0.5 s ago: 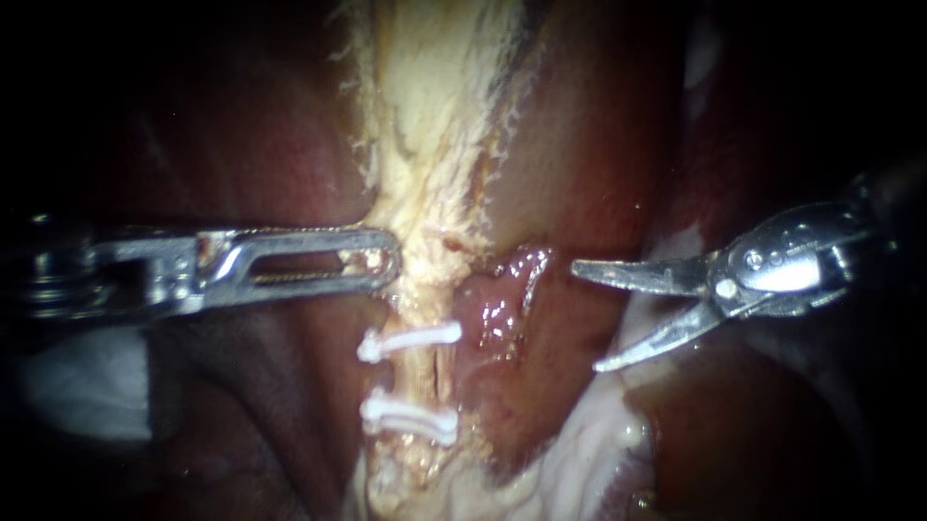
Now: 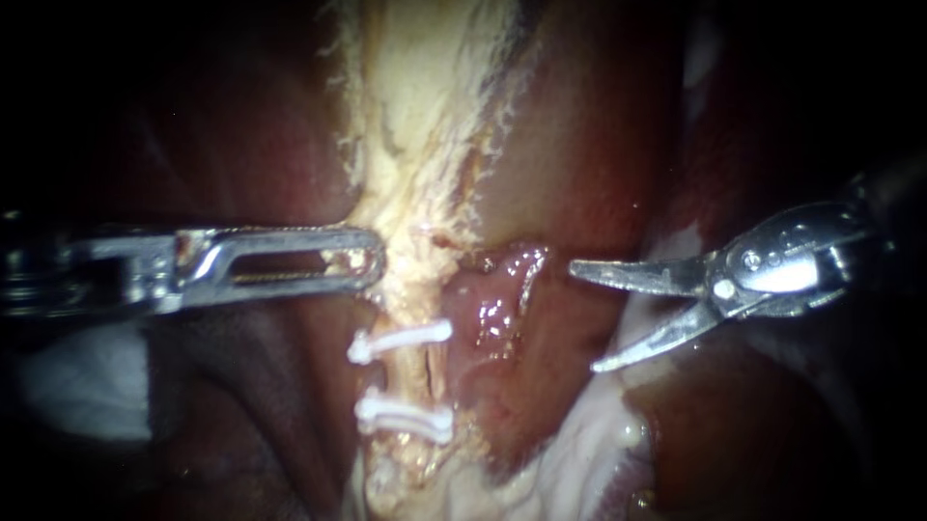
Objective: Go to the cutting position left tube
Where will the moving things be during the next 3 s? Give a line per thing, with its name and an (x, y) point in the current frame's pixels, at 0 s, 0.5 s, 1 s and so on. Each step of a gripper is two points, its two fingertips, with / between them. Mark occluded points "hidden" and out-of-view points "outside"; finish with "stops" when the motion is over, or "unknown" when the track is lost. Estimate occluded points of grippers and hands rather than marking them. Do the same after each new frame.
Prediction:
pale gallbladder with clipped duct: (422, 185) (404, 183) (387, 181) (384, 182) (384, 185) stops
left gripper: (384, 258)/(378, 266) (355, 262)/(348, 270) (326, 267)/(319, 274) (320, 269)/(313, 276) (323, 274)/(316, 281) (327, 279)/(320, 287) (326, 281)/(319, 288)
right gripper: (569, 268)/(591, 368) (494, 308)/(511, 403) (419, 348)/(430, 439) (380, 363)/(391, 444) (368, 366)/(364, 441) (352, 369)/(338, 443) (342, 379)/(320, 463)

